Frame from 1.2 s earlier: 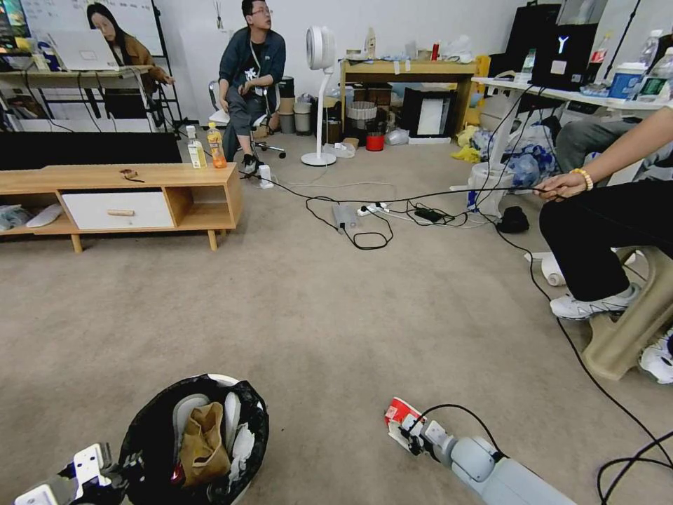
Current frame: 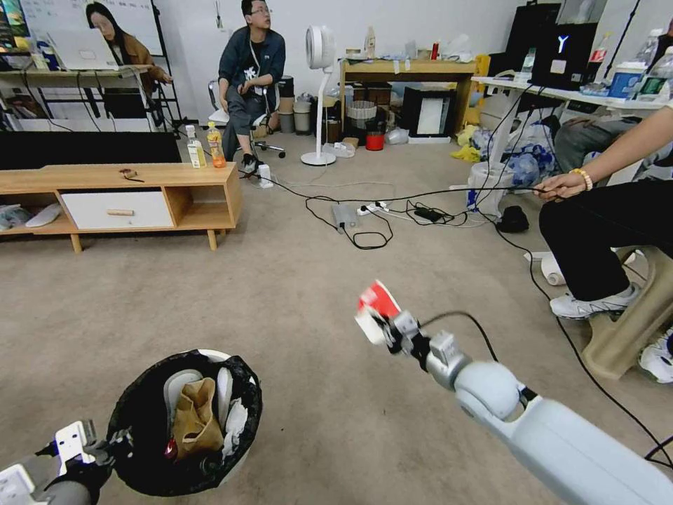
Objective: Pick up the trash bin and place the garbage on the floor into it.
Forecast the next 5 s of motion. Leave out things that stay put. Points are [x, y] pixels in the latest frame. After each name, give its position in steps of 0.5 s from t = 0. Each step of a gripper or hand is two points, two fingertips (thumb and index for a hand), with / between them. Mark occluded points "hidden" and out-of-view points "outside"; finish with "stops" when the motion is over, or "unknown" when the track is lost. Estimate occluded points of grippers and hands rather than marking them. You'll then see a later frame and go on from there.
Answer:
red and white paper bag: [379, 314] [285, 268] [178, 298] [161, 358] [184, 381] [195, 399] [203, 403] [207, 405] [203, 408] [203, 409] [208, 410]
robot's left gripper: [130, 424]/[131, 423] [132, 412]/[132, 411] [134, 408]/[135, 408] [134, 406]/[135, 405] [134, 405]/[135, 405] [136, 406]/[137, 405] [136, 407]/[137, 407] [136, 408]/[137, 408] [133, 412]/[134, 412] [116, 419]/[117, 419] [125, 417]/[126, 416]
robot's right gripper: [374, 317]/[374, 317] [269, 249]/[269, 249] [160, 306]/[159, 307] [156, 364]/[156, 364] [184, 383]/[184, 383] [186, 400]/[186, 400] [204, 385]/[188, 399] [225, 365]/[186, 397] [261, 284]/[212, 313] [420, 159]/[370, 159] [585, 171]/[519, 165]

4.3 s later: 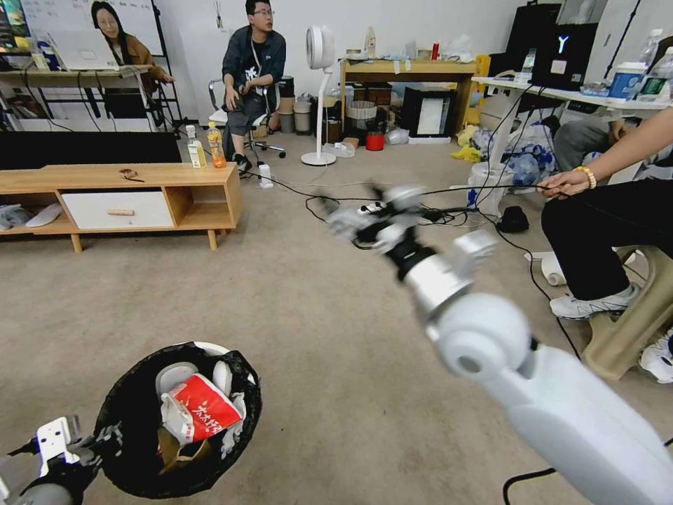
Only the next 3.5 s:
trash bin with black liner: [179, 420] [184, 421] [189, 422] [192, 422] stops
red and white paper bag: [201, 409] [206, 410] [211, 410] stops
human hand with bracelet: [536, 186]/[544, 194] [536, 187]/[543, 194] [536, 187]/[543, 194] [536, 187]/[543, 195] [536, 187]/[543, 195] [536, 187]/[543, 195] [536, 187]/[543, 195] [560, 190]/[567, 198]
robot's right gripper: [353, 194]/[302, 206] [557, 155]/[498, 147] [584, 245]/[511, 244] [574, 285]/[501, 283] [548, 312]/[481, 310] [531, 317]/[466, 317] [525, 319]/[461, 319] [525, 320]/[461, 320]

